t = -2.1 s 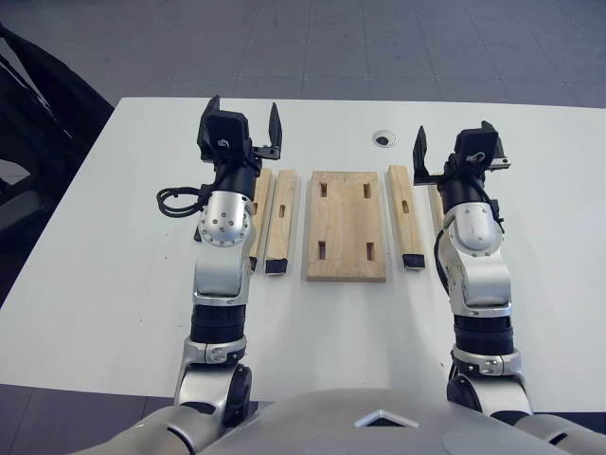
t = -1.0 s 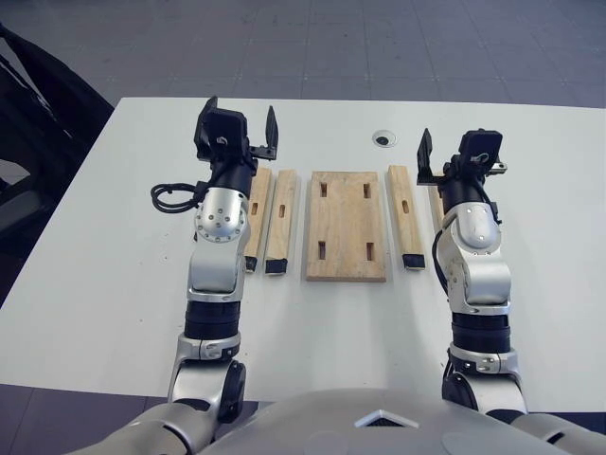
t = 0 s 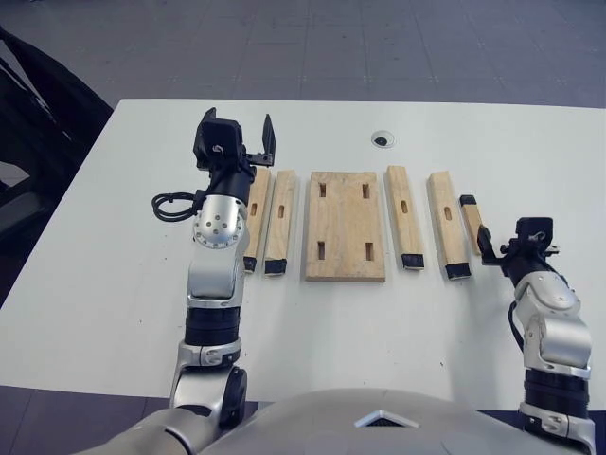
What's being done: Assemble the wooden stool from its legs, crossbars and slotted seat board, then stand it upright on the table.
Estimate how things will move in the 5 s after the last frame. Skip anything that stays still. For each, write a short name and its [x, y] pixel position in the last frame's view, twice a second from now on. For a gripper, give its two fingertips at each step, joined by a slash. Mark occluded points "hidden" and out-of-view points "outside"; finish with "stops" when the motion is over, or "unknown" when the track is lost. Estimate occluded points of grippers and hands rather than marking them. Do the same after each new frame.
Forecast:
short wooden crossbar: [472, 226] [472, 226] [456, 200] [378, 99] [333, 108] [325, 115] [291, 138] [257, 160] [231, 178] [233, 180] [235, 181]
left gripper: [213, 107]/[268, 114] [213, 107]/[268, 114] [240, 105]/[282, 111] [347, 92]/[338, 98] [344, 67]/[331, 80] [326, 80]/[318, 88] [287, 108]/[287, 113] [248, 136]/[256, 137] [217, 160]/[232, 157] [220, 161]/[235, 158] [223, 162]/[238, 159]
right gripper: [481, 225]/[528, 225] [474, 231]/[505, 231] [453, 213]/[471, 211] [380, 124]/[399, 113] [341, 138]/[359, 120] [342, 144]/[361, 125] [355, 155]/[377, 135] [368, 166]/[393, 145] [379, 175]/[406, 153] stops

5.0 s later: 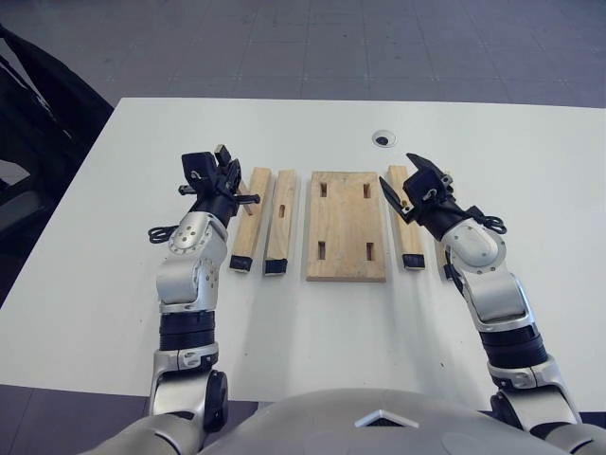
short wooden crossbar: [235, 181] [230, 192] [225, 195] [222, 193] [222, 193] [224, 196] [235, 211] [246, 227] [239, 219] [233, 212] [224, 99]
long wooden stool leg: [251, 219] [245, 224] [241, 225] [239, 225] [239, 225] [242, 225] [260, 226] [278, 227] [270, 224] [261, 220] [267, 119]
long wooden stool leg: [281, 222] [281, 222] [281, 222] [281, 222] [281, 222] [283, 222] [291, 222] [298, 222] stops
left gripper: [223, 162]/[238, 159] [217, 174]/[232, 171] [212, 172]/[231, 170] [199, 147]/[226, 146] [164, 83]/[194, 80] [165, 71]/[196, 67] [188, 109]/[218, 111] [211, 147]/[240, 155] [222, 187]/[246, 194] [233, 227]/[252, 233] [239, 162]/[259, 169]
right gripper: [380, 176]/[407, 154] [380, 176]/[407, 154] [380, 176]/[407, 154] [379, 178]/[406, 155] [376, 184]/[403, 161] [376, 184]/[403, 161] [376, 185]/[404, 163] [377, 187]/[404, 164] [380, 186]/[407, 164] [382, 186]/[410, 164] [378, 162]/[394, 156]

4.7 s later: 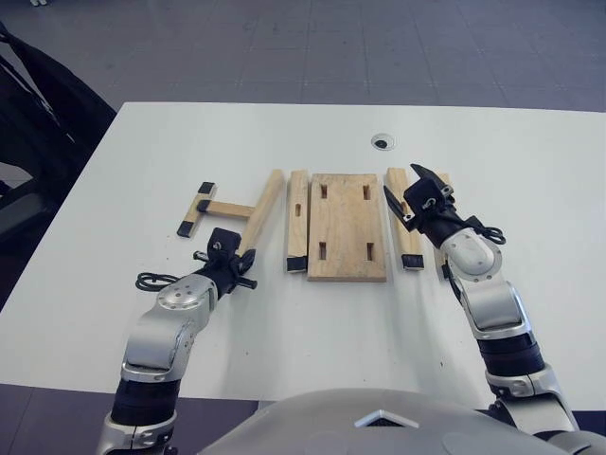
short wooden crossbar: [230, 209] [221, 25] [313, 12] [324, 22] [335, 28] [364, 41] [383, 72] [358, 92] [352, 94] [339, 111] [326, 128]
long wooden stool leg: [258, 218] [273, 52] [360, 59] [370, 65] [380, 70] [408, 76] [430, 88] [409, 99] [403, 101] [385, 115] [367, 129]
long wooden stool leg: [297, 220] [297, 220] [297, 220] [297, 220] [297, 220] [297, 220] [297, 220] [297, 220] [294, 219] [280, 214] [265, 209]
slotted wooden seat board: [347, 226] [347, 226] [347, 226] [347, 226] [347, 226] [347, 226] [347, 226] [347, 226] [343, 225] [325, 224] [308, 223]
left gripper: [238, 244]/[255, 249] [241, 107]/[261, 116] [313, 108]/[334, 121] [318, 113]/[338, 127] [320, 113]/[339, 131] [310, 136]/[327, 161] [302, 195]/[313, 223] [314, 222]/[318, 250] [318, 225]/[317, 255] [300, 220]/[295, 248] [281, 214]/[273, 241]
right gripper: [383, 186]/[411, 164] [375, 147]/[383, 151] [343, 86]/[354, 93] [348, 73]/[358, 81] [353, 69]/[362, 77] [376, 85]/[389, 86] [396, 113]/[415, 100] [377, 130]/[396, 112] [371, 132]/[391, 114] [359, 144]/[377, 127] [346, 156]/[363, 139]

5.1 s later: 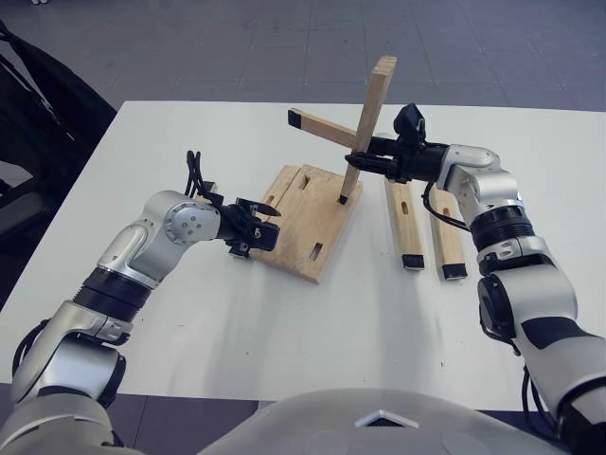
short wooden crossbar: [324, 129] [322, 144] [323, 144] [325, 140] [335, 133] [343, 129] [351, 133] [359, 135] [359, 136] [360, 143] [366, 144]
long wooden stool leg: [366, 130] [366, 144] [367, 144] [368, 139] [378, 134] [386, 131] [395, 133] [405, 135] [404, 137] [406, 142] [411, 145]
slotted wooden seat board: [308, 223] [309, 224] [310, 223] [311, 223] [316, 222] [322, 221] [331, 226] [337, 228] stops
left gripper: [281, 214]/[273, 241] [282, 215]/[274, 242] [282, 214]/[275, 241] [282, 213]/[276, 240] [287, 213]/[281, 239] [291, 212]/[288, 237] [298, 215]/[299, 237] [305, 217]/[306, 239] [305, 218]/[306, 240] [301, 218]/[303, 239] [300, 213]/[304, 235]
right gripper: [345, 157]/[363, 139] [343, 173]/[360, 154] [344, 173]/[361, 155] [346, 169]/[363, 152] [359, 178]/[379, 158] [397, 157]/[424, 137] outside [386, 0]/[417, 0] outside [384, 30]/[418, 29] outside

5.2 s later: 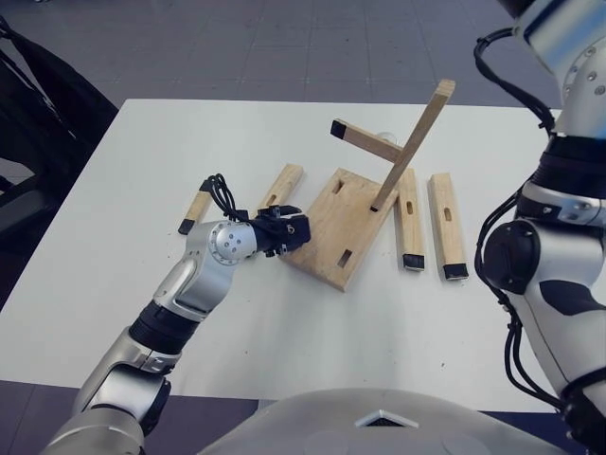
short wooden crossbar: [368, 142] [368, 135] [363, 136] [357, 138] [348, 137] [337, 133] [330, 130] [330, 132] [331, 135] [336, 134] [338, 133]
long wooden stool leg: [413, 145] [411, 141] [406, 142] [401, 144] [393, 140] [382, 134] [377, 129] [375, 131] [375, 134] [380, 126] [383, 121]
slotted wooden seat board: [340, 229] [338, 222] [333, 223] [328, 225] [323, 225] [318, 223] [316, 221] [315, 222] [318, 224] [336, 224] [345, 223]
long wooden stool leg: [448, 225] [448, 225] [448, 225] [448, 225] [448, 225] [448, 225] [448, 225] [448, 225] [448, 225] [484, 160] [437, 72]
left gripper: [301, 210]/[306, 232] [291, 198]/[304, 217] [289, 197]/[302, 219] [288, 197]/[299, 220] [298, 192]/[309, 217] [316, 184]/[328, 211] [296, 174]/[307, 199] [266, 205]/[280, 227] [247, 236]/[264, 256] [264, 205]/[284, 224] [315, 143]/[315, 156]
right gripper: outside outside outside [363, 213]/[381, 187] [365, 204]/[385, 178] [369, 187]/[392, 164] [403, 155]/[432, 139] [426, 206]/[459, 197] [440, 260]/[474, 258] [471, 198]/[503, 198] [440, 129]/[469, 127]

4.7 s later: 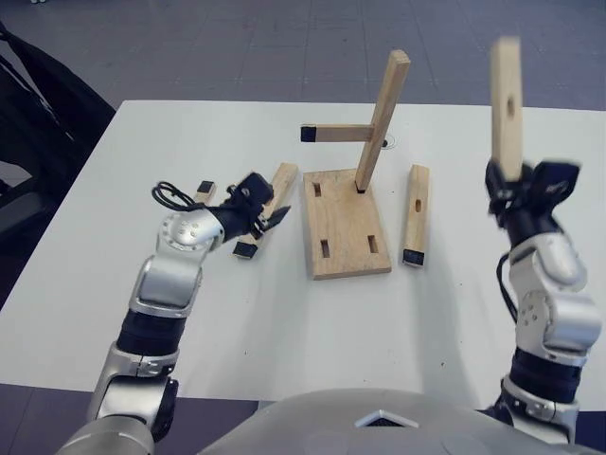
short wooden crossbar: [338, 133] [338, 133] [338, 133] [338, 133] [338, 133] [338, 133] [339, 133] [338, 144] [337, 153] stops
long wooden stool leg: [383, 121] [383, 121] [383, 121] [383, 121] [383, 121] [383, 121] [383, 122] [379, 127] [371, 129] stops
slotted wooden seat board: [345, 223] [345, 223] [345, 223] [345, 223] [345, 223] [345, 223] [345, 223] [353, 232] [363, 236] stops
long wooden stool leg: [417, 215] [417, 215] [417, 215] [417, 215] [417, 215] [417, 215] [417, 215] [419, 216] [428, 214] stops
long wooden stool leg: [508, 116] [391, 43] [329, 61] [310, 79] [302, 82] [258, 91] [242, 107] [263, 132] [270, 159] [275, 170] [282, 173]
left gripper: [268, 187]/[290, 207] [347, 114]/[332, 123] [361, 44]/[351, 82] [346, 68]/[337, 92] [336, 81]/[326, 100] [300, 116]/[283, 114] [287, 143]/[265, 131] [301, 167]/[277, 153] [306, 184]/[282, 170] [310, 189]/[286, 177] [315, 192]/[292, 181]
right gripper: [491, 161]/[525, 162] [405, 108]/[432, 103] [369, 138]/[390, 124] [360, 159]/[378, 139] [357, 170]/[380, 145] [364, 215]/[385, 194] [370, 243]/[389, 220] [389, 251]/[388, 222] [406, 245]/[395, 215] [411, 240]/[401, 210] [411, 239]/[401, 210]

